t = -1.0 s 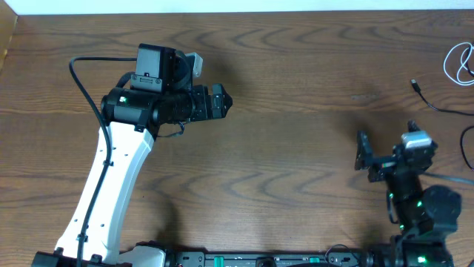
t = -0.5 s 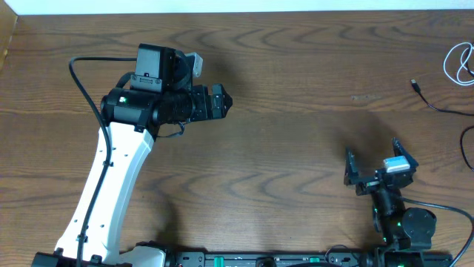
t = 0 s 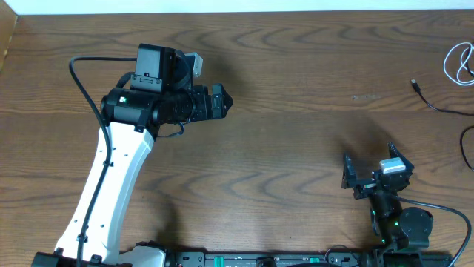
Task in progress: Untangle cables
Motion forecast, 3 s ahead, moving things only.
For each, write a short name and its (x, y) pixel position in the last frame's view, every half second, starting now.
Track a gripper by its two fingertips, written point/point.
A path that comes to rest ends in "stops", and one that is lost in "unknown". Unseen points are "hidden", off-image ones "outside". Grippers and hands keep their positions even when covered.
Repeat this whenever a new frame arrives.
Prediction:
robot's left gripper: (200, 104)/(233, 100) (199, 108)/(232, 104) (182, 92)/(219, 101) (158, 126)/(198, 139) (158, 145)/(196, 156) (155, 147)/(193, 156) (151, 147)/(191, 155)

